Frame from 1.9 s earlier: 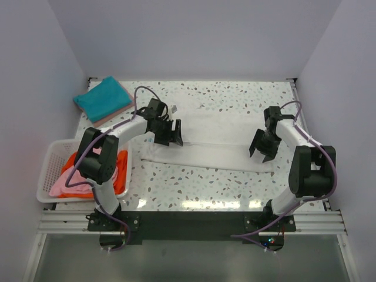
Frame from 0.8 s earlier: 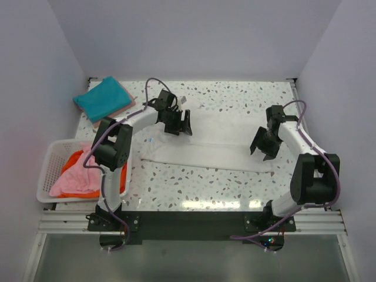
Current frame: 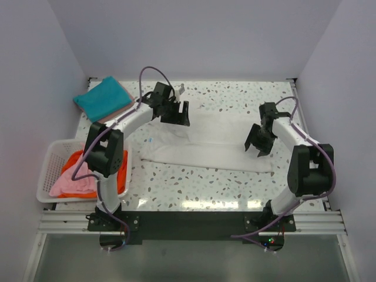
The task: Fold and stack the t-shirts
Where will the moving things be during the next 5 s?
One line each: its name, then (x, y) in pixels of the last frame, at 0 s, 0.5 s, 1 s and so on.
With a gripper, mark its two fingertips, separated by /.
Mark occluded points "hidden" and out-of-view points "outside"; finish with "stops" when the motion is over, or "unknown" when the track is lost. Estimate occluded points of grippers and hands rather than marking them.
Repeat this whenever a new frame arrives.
white t-shirt: (209, 137) (208, 137) (208, 138) (208, 144) (208, 151) stops
robot's left gripper: (176, 123)/(189, 124) (169, 131)/(182, 132) (166, 140)/(180, 141) (164, 145)/(177, 147) (162, 158)/(175, 159) (166, 115)/(181, 114) (169, 100)/(183, 98) (168, 102)/(182, 100) (167, 106)/(180, 104) (167, 99)/(179, 98) (172, 102)/(181, 102)
robot's right gripper: (246, 150)/(257, 155) (241, 146)/(252, 151) (241, 148)/(252, 152) (242, 156)/(252, 160) (243, 162)/(254, 166) (258, 131)/(270, 135) (268, 126)/(276, 130) (265, 129)/(271, 132) (267, 129)/(268, 130) stops

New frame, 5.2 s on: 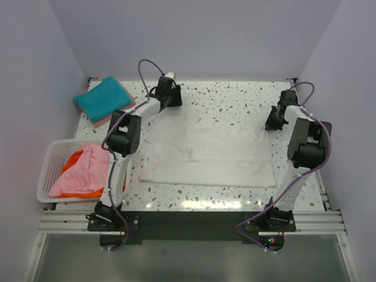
white t-shirt: (208, 153) (208, 153) (208, 152) (208, 143) (207, 140) (206, 138) (207, 144) stops
robot's left gripper: (173, 103)/(182, 102) (177, 104)/(179, 104) (177, 104)/(177, 104) (178, 88)/(178, 88) (178, 89)/(178, 89) (171, 98)/(171, 98) (165, 113)/(165, 113) (160, 123)/(160, 123) (155, 133)/(159, 133) (158, 129)/(166, 129) (170, 123)/(177, 123)
robot's right gripper: (266, 129)/(266, 129) (266, 129)/(266, 129) (266, 129)/(266, 129) (266, 122)/(266, 122) (268, 116)/(268, 116) (268, 123)/(268, 123) (268, 132)/(268, 132) (269, 137)/(269, 137) (270, 141)/(276, 143) (262, 128)/(270, 131) (252, 129)/(259, 132)

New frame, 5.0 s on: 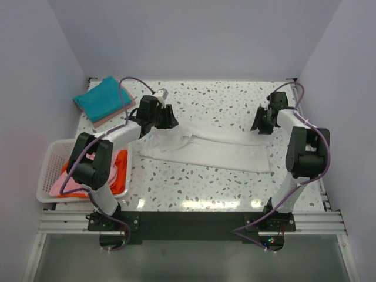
robot's left gripper: (171, 123)/(178, 123) (171, 126)/(178, 126) (170, 129)/(177, 129) (169, 130)/(176, 129) (169, 132)/(176, 131) (168, 132)/(175, 132) (168, 132)/(175, 132) (168, 135)/(175, 135) stops
robot's right gripper: (252, 130)/(259, 132) (251, 139)/(258, 141) (252, 144)/(259, 146) (252, 147)/(259, 150) (255, 136)/(262, 139) (259, 135)/(267, 137) (260, 143)/(267, 146) (262, 150)/(265, 151) (264, 153)/(264, 153) (261, 159)/(261, 159) (252, 140)/(258, 143)

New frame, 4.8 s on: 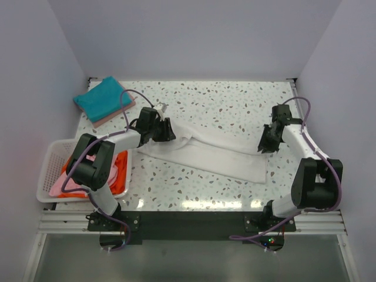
robot's right gripper: (259, 151)/(261, 152) (236, 140)/(243, 143) (233, 145)/(240, 148) (234, 149)/(240, 151) (236, 153)/(243, 155) (238, 157)/(245, 159) (239, 160)/(246, 163) (242, 143)/(249, 145) (247, 149)/(254, 151) (251, 155)/(259, 157) (251, 164)/(259, 166)

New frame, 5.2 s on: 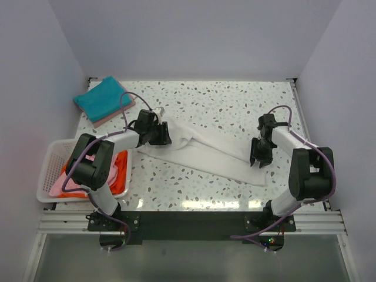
white t-shirt: (204, 152) (203, 151) (202, 150) (202, 150) (203, 149) (205, 149) (205, 150) (206, 149) (208, 148) (210, 147) (206, 144)
robot's left gripper: (164, 142)/(171, 142) (157, 128)/(166, 127) (151, 120)/(160, 118) (154, 128)/(163, 125) (159, 114)/(168, 112) (160, 112)/(171, 111) (166, 133)/(176, 130) (175, 119)/(185, 118) (190, 109)/(199, 111) (189, 110)/(199, 111) (189, 130)/(199, 130)
robot's right gripper: (252, 165)/(259, 167) (249, 158)/(257, 160) (251, 147)/(259, 149) (253, 158)/(261, 161) (251, 164)/(259, 166) (247, 151)/(255, 153) (239, 160)/(247, 162) (231, 171)/(239, 173) (220, 177)/(228, 179) (222, 170)/(230, 171) (222, 186)/(230, 186)

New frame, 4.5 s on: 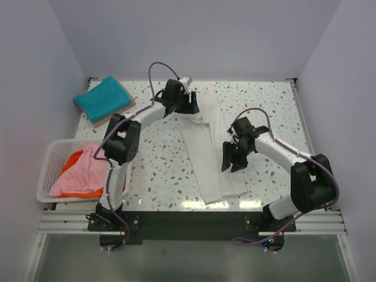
white t-shirt: (210, 147) (206, 144) (202, 142) (197, 139) (196, 138) (196, 138) (196, 138) (196, 138) (196, 139) (197, 139) (197, 132)
robot's left gripper: (189, 110)/(199, 111) (189, 130)/(199, 130) (184, 122)/(194, 122) (179, 118)/(189, 119) (165, 145)/(176, 147) (164, 175)/(175, 178) (168, 183)/(178, 185) (172, 191)/(173, 191) (172, 191)/(172, 191) (169, 188)/(169, 188) (170, 171)/(170, 171)
robot's right gripper: (222, 170)/(230, 171) (222, 186)/(230, 186) (202, 185)/(210, 185) (196, 177)/(205, 176) (208, 186)/(218, 185) (209, 188)/(215, 188) (211, 189)/(214, 189) (211, 189)/(214, 189) (214, 191)/(214, 191) (216, 193)/(216, 193) (216, 176)/(216, 176)

